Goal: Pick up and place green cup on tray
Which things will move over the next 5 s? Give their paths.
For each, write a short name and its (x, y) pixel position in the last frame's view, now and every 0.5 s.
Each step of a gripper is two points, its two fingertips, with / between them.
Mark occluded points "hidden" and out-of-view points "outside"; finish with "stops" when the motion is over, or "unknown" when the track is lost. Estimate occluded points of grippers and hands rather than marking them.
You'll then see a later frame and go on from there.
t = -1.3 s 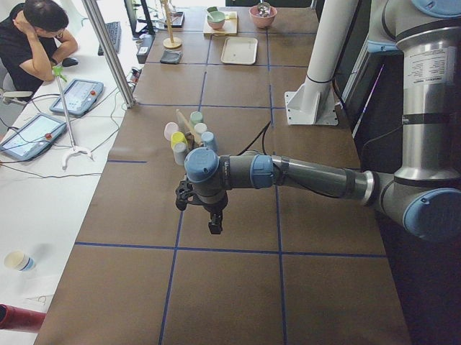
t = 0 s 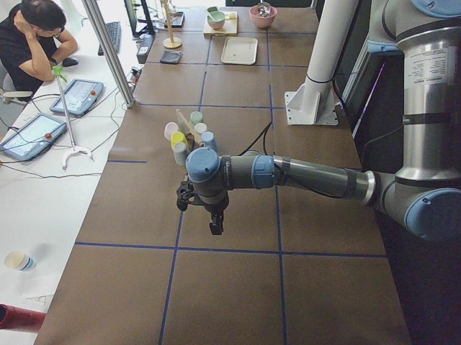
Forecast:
cream tray: (239, 50) (239, 50) (239, 50) (239, 50) (239, 50) (239, 50) (240, 50) (241, 50) (239, 53) (235, 57) (232, 73)
robot's left gripper: (221, 230)/(223, 205) (220, 230)/(223, 206) (215, 227)/(220, 203) (211, 220)/(217, 196) (208, 213)/(215, 191) (205, 211)/(213, 189) (205, 211)/(213, 189) stops
robot's right gripper: (234, 5)/(234, 0) (234, 12)/(233, 7) (236, 21)/(236, 15) (235, 32)/(236, 26) (239, 37)/(239, 32) (243, 39)/(243, 34) (243, 40)/(243, 37) (243, 39)/(243, 38) (241, 39)/(241, 38) (235, 43)/(235, 43) (233, 58)/(233, 58)

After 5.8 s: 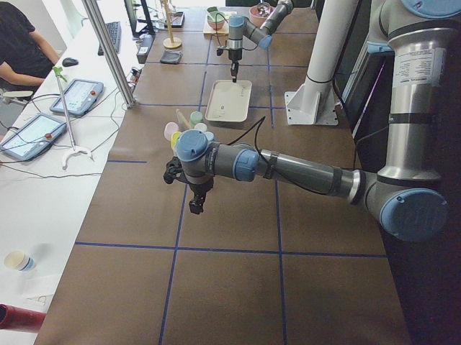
robot's left gripper: (201, 210)/(210, 188) (201, 210)/(210, 189) (201, 210)/(210, 189) (201, 210)/(210, 188) (186, 194)/(199, 174) (175, 163)/(191, 148) (170, 128)/(189, 120) (182, 108)/(200, 108) (196, 100)/(213, 109) (194, 97)/(207, 110) (194, 102)/(206, 115)
robot's right gripper: (235, 83)/(235, 83) (238, 87)/(238, 86) (236, 86)/(236, 85) (236, 85)/(236, 84) (234, 79)/(236, 75) (227, 59)/(231, 54) (218, 39)/(222, 35) (215, 27)/(217, 20) (217, 19)/(218, 12) (220, 14)/(221, 8) (222, 14)/(223, 8)

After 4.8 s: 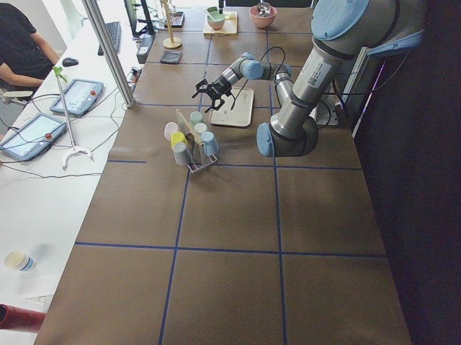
green cup: (197, 120) (197, 120) (197, 120) (197, 120) (197, 120) (197, 120) (196, 120) (196, 120) (196, 119) (196, 116) (196, 110)
robot's left gripper: (193, 99)/(205, 113) (197, 106)/(208, 119) (199, 109)/(210, 121) (198, 112)/(208, 123) (192, 113)/(202, 125) (190, 117)/(200, 129) (189, 118)/(199, 130) (189, 118)/(199, 131) (189, 119)/(198, 130) (188, 116)/(196, 125) (190, 109)/(197, 119)

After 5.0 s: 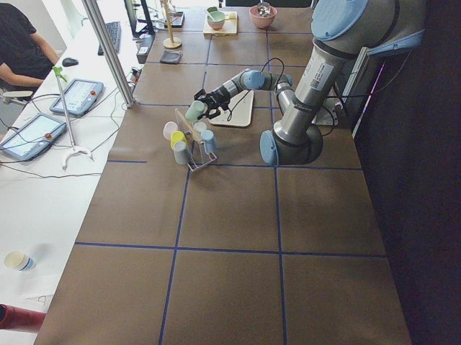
green cup: (195, 111) (199, 98) (203, 84) (208, 78) (214, 82) (220, 86) (224, 89) (226, 92) (228, 94) stops
robot's left gripper: (190, 110)/(197, 120) (193, 95)/(201, 106) (198, 79)/(206, 90) (201, 72)/(208, 75) (212, 76)/(218, 72) (217, 88)/(223, 82) (219, 95)/(225, 90) (222, 96)/(229, 91) stops

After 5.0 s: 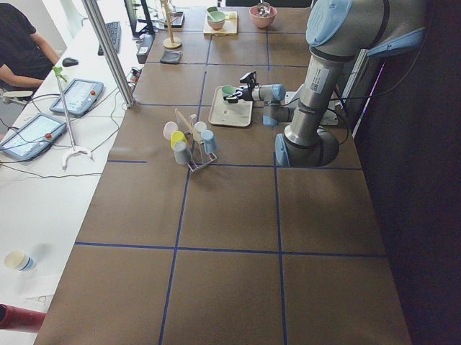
robot's left gripper: (224, 99)/(232, 92) (225, 99)/(232, 93) (226, 101)/(233, 94) (226, 101)/(235, 94) (226, 88)/(235, 81) (225, 68)/(235, 61) (213, 67)/(223, 61) (194, 72)/(203, 67) (181, 88)/(190, 82) (176, 116)/(184, 107) (184, 151)/(191, 137)

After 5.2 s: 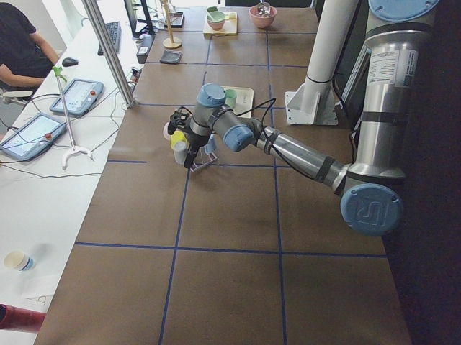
robot's left gripper: (187, 165)/(193, 148) (191, 208)/(199, 188) (212, 240)/(213, 215) (223, 246)/(221, 220) (223, 238)/(221, 213) (227, 233)/(225, 208) (224, 233)/(221, 208) (207, 232)/(206, 207) stops
robot's right gripper: (220, 4)/outside (223, 4)/outside (227, 2)/outside (231, 3)/outside stops

